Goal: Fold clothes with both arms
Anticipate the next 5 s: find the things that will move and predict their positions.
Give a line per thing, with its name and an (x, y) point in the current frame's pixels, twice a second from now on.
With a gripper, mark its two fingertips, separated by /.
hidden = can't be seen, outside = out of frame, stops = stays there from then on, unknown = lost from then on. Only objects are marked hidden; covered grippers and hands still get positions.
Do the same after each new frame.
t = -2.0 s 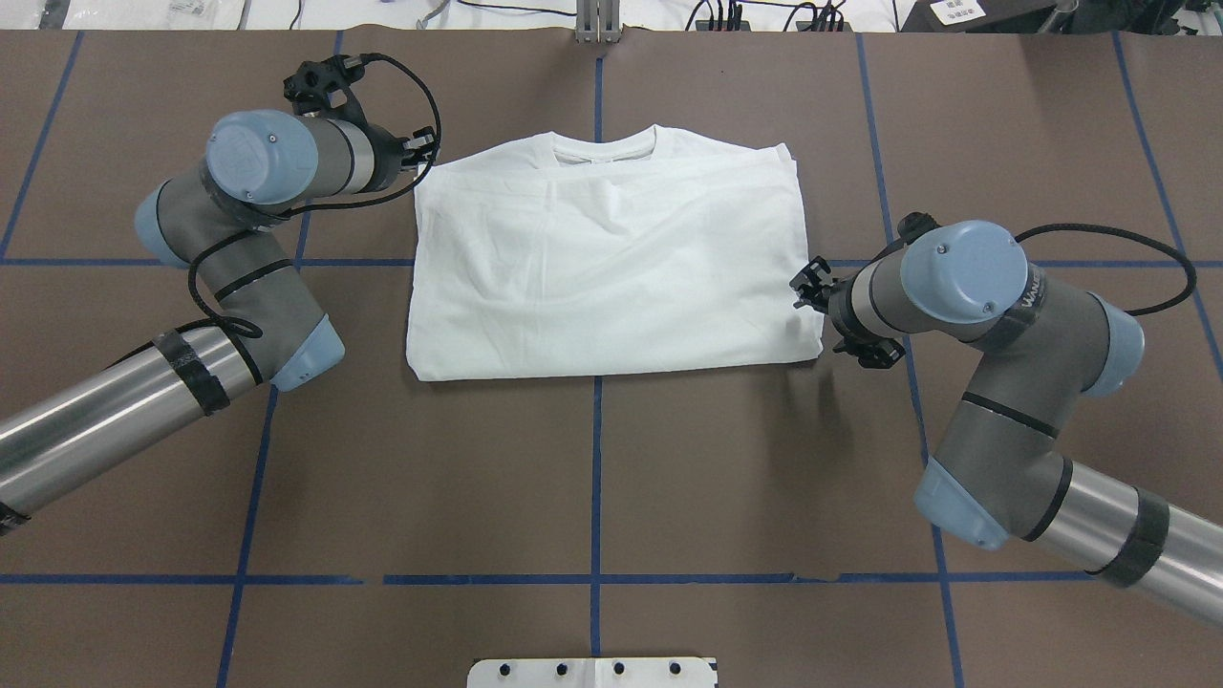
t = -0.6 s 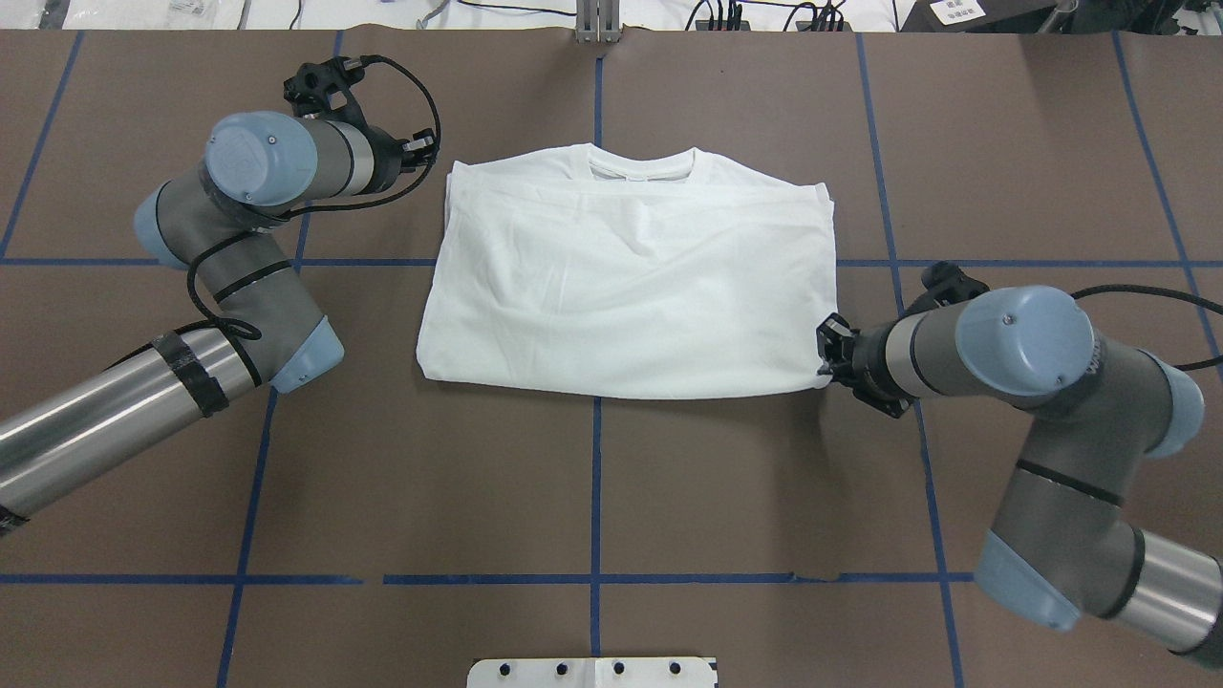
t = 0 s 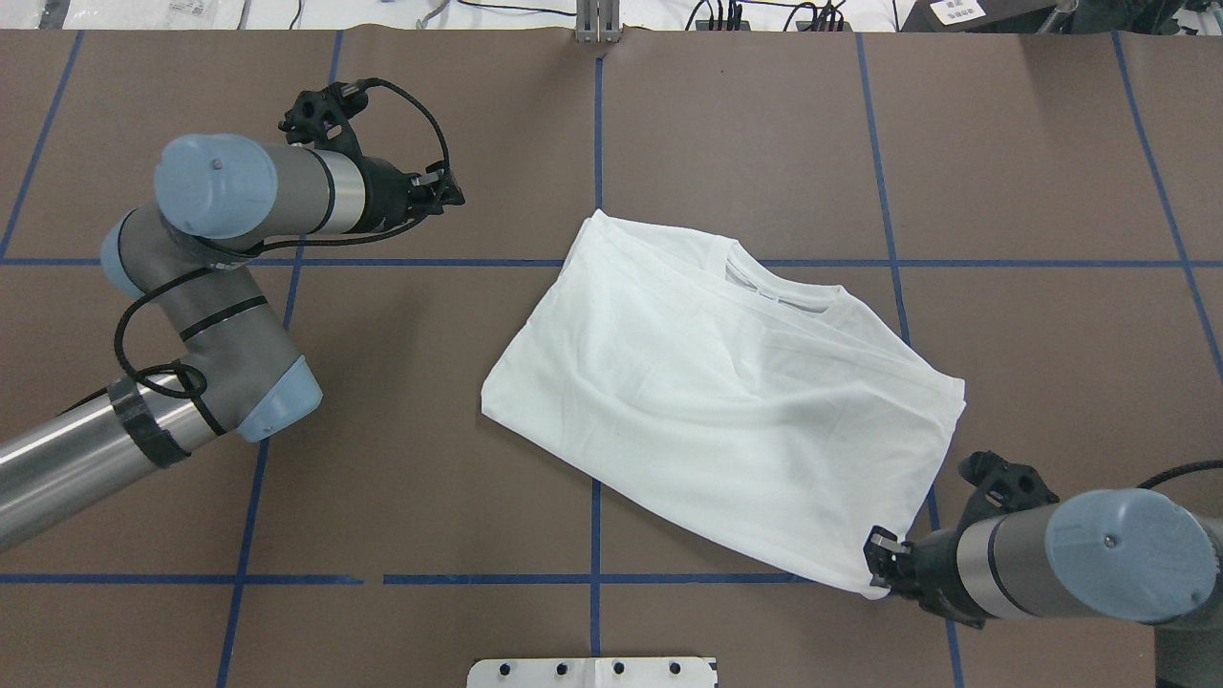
white t-shirt: (730, 398) (757, 466) (757, 466) (757, 466) (749, 460) (719, 439) (689, 417) (662, 384) (640, 341) (630, 325) (629, 326)
robot's left gripper: (442, 207)/(461, 198) (459, 344)/(483, 326) (479, 456)/(524, 419) (495, 478)/(536, 446) (503, 465)/(534, 441) (520, 429)/(522, 427) (486, 331)/(487, 330) (503, 196)/(504, 196) (517, 150)/(518, 150) (514, 128)/(516, 127) (501, 125)/(535, 104)
robot's right gripper: (876, 579)/(880, 581) (895, 681)/(902, 685) (860, 598)/(914, 637) (816, 486)/(881, 543) (815, 477)/(878, 534) (815, 475)/(878, 533) (813, 473)/(876, 531) (810, 458)/(873, 516) (792, 427)/(851, 487) (768, 420)/(825, 479) (758, 434)/(813, 488)

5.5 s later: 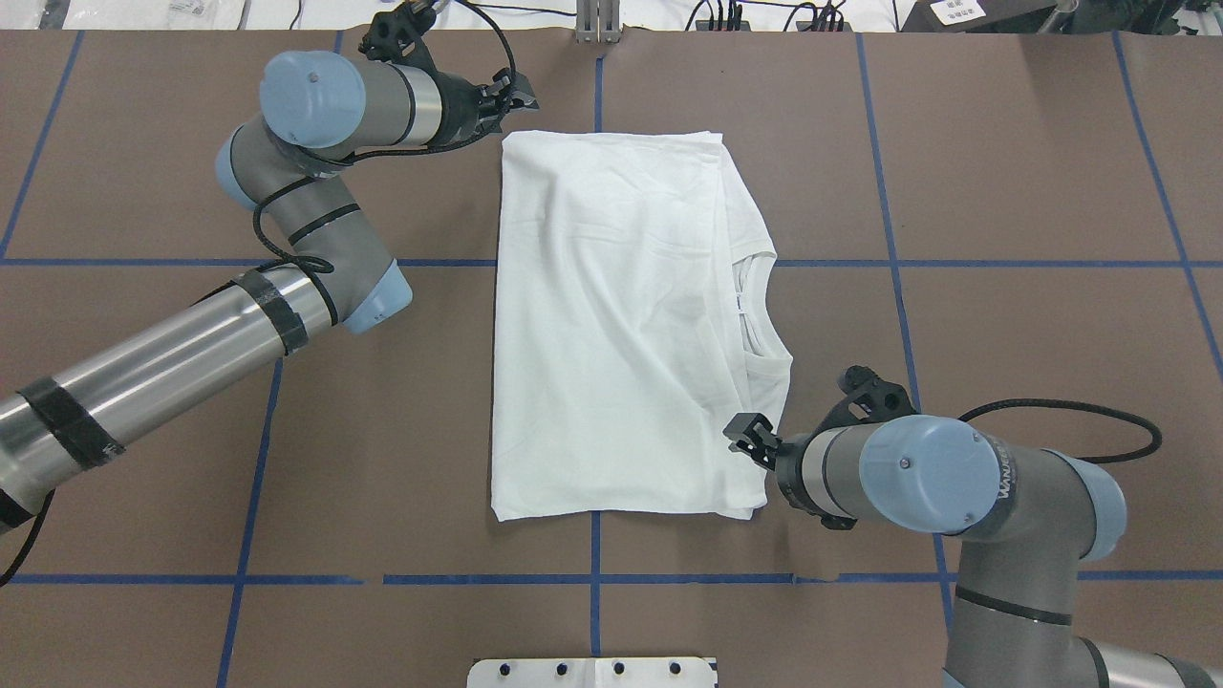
robot's left gripper: (501, 126)/(535, 104) (497, 130)/(531, 108) (494, 131)/(528, 109) (486, 135)/(520, 114) (480, 139)/(513, 118) (470, 144)/(502, 123) (467, 150)/(499, 128) (459, 229)/(489, 201) (466, 397)/(493, 363) (487, 516)/(517, 482) (501, 526)/(521, 503)
robot's right gripper: (738, 447)/(794, 497) (730, 469)/(783, 523) (731, 460)/(771, 519) (731, 467)/(770, 525) (729, 473)/(759, 518) (736, 484)/(739, 489) stops

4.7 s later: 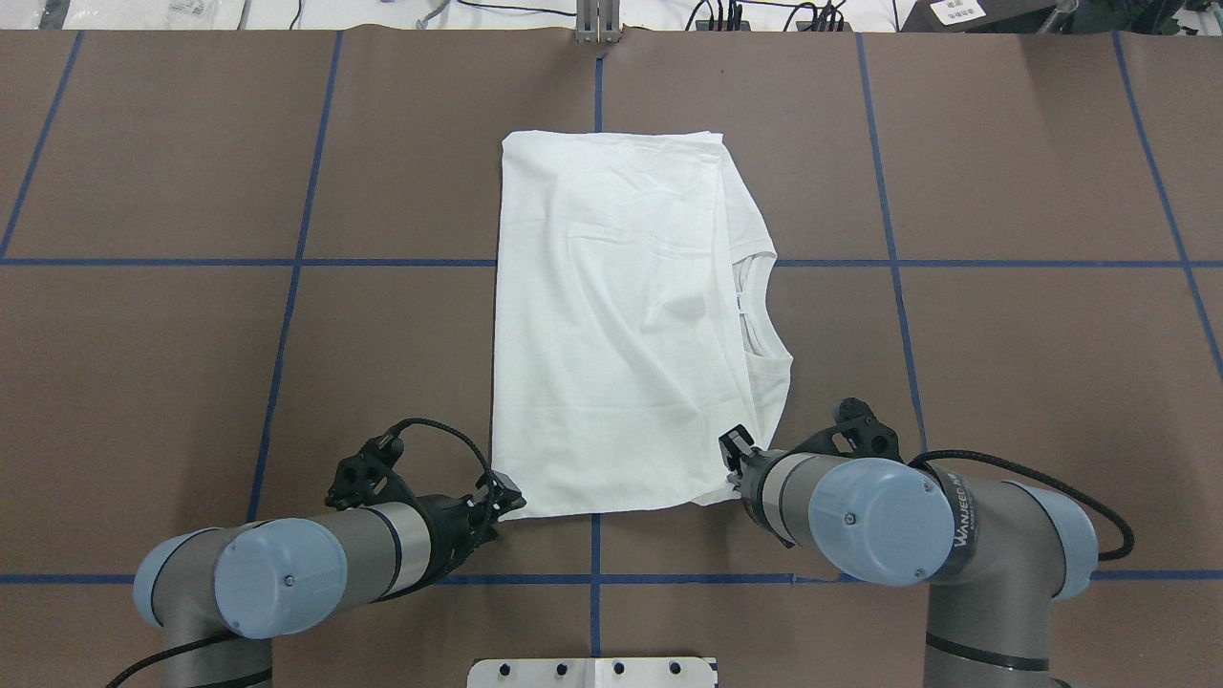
white t-shirt: (629, 325) (629, 325) (631, 328) (640, 340) (648, 352) (656, 352) (661, 337) (660, 315) (661, 298) stops
robot's left gripper: (493, 528)/(521, 497) (512, 512)/(513, 511) (512, 510)/(513, 509) (514, 562)/(515, 561) (520, 531)/(521, 529) (536, 341)/(537, 340) (549, 238)/(550, 237) (557, 209)/(558, 208) (533, 177)/(551, 160) (482, 151)/(513, 128) (334, 157)/(369, 150)
robot's right gripper: (736, 477)/(739, 480) (737, 477)/(739, 480) (736, 490)/(738, 494) (748, 576)/(751, 579) (773, 507)/(775, 511) (752, 351)/(754, 354) (763, 303)/(766, 306) (752, 261)/(754, 264) (748, 200)/(773, 224) (818, 143)/(873, 182) (946, 164)/(1013, 189)

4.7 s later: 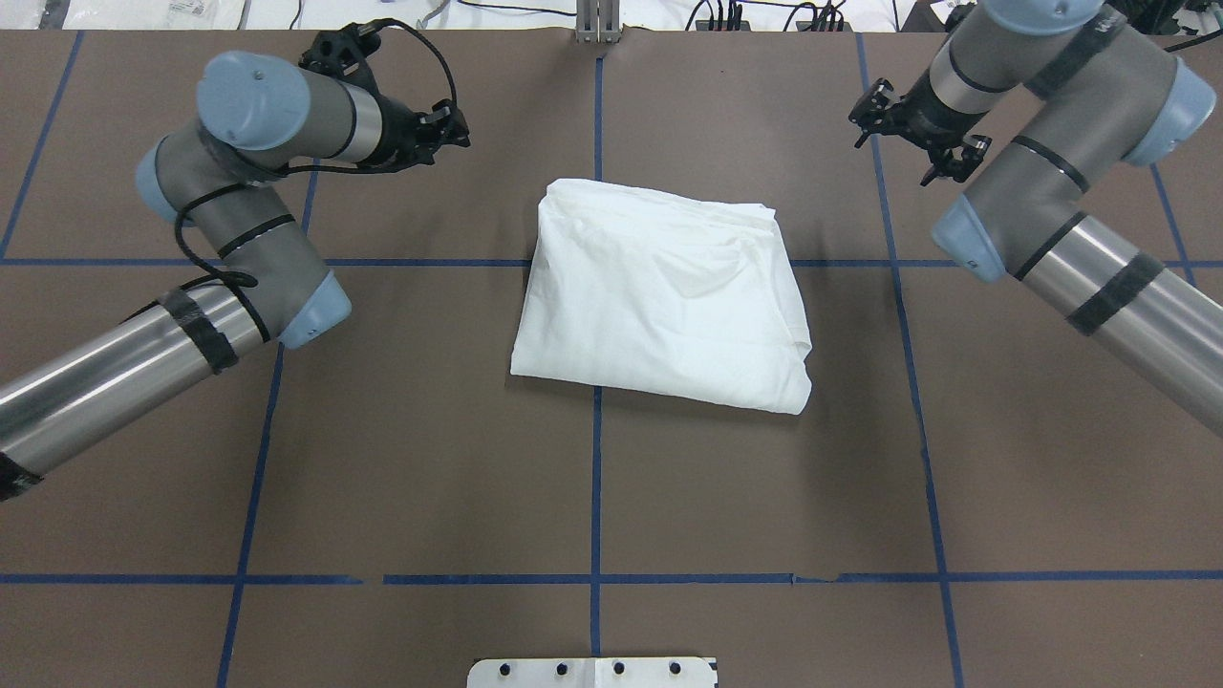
robot's left gripper: (425, 157)/(458, 141) (232, 143)/(268, 142) outside/(22, 117) outside outside outside outside outside outside outside outside
robot's right gripper: (868, 147)/(928, 180) (1037, 187)/(1109, 205) (1199, 225)/outside outside outside outside outside outside outside stops

